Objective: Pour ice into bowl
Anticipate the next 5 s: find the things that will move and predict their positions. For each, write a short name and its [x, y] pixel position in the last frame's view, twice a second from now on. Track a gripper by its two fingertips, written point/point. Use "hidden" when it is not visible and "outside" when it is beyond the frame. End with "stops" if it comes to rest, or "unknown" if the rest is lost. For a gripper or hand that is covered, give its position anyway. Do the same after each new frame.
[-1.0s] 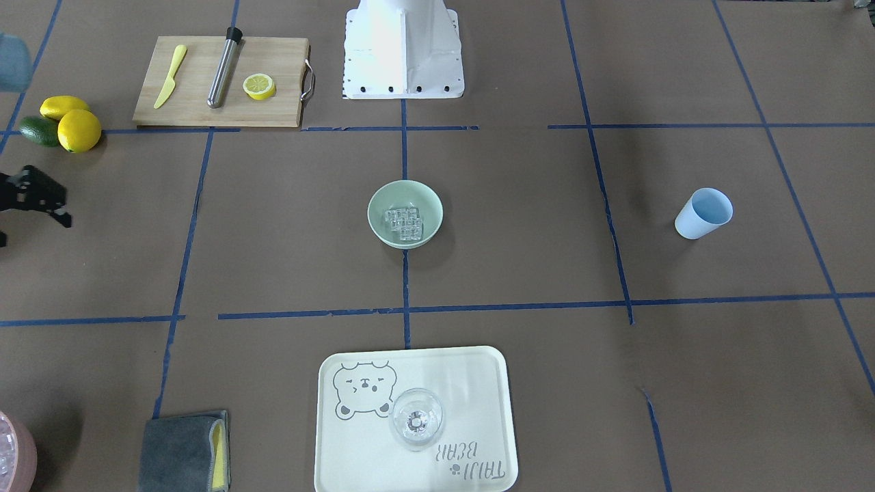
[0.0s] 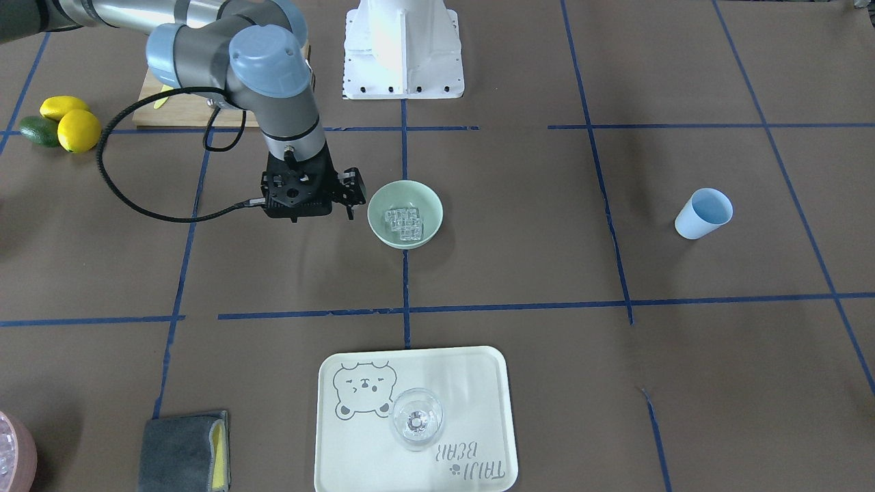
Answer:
green bowl with ice: [405, 215] [405, 215] [405, 215] [406, 215] [407, 215] [401, 213] [380, 207] [335, 206] [257, 212] [178, 218] [149, 224]
robot's right gripper: [353, 219]/[302, 221] [381, 222]/[336, 223] [385, 221]/[347, 221] [377, 222]/[360, 222] [378, 220]/[365, 221] [375, 219]/[372, 219] [366, 211]/[364, 211] [302, 211]/[299, 212] [212, 224]/[209, 225] [130, 221]/[127, 221] [110, 226]/[108, 226]

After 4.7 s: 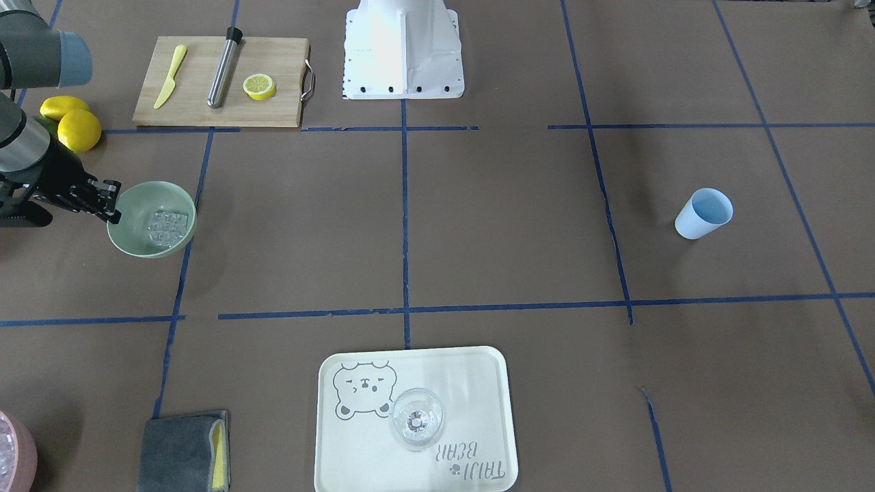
green bowl with ice: [152, 220] [147, 226] [143, 232] stops
robot's right gripper: [119, 221]/[116, 221] [108, 231]/[106, 232] [111, 236]/[108, 236] [113, 237]/[78, 239] [21, 233]/outside outside outside outside outside outside outside

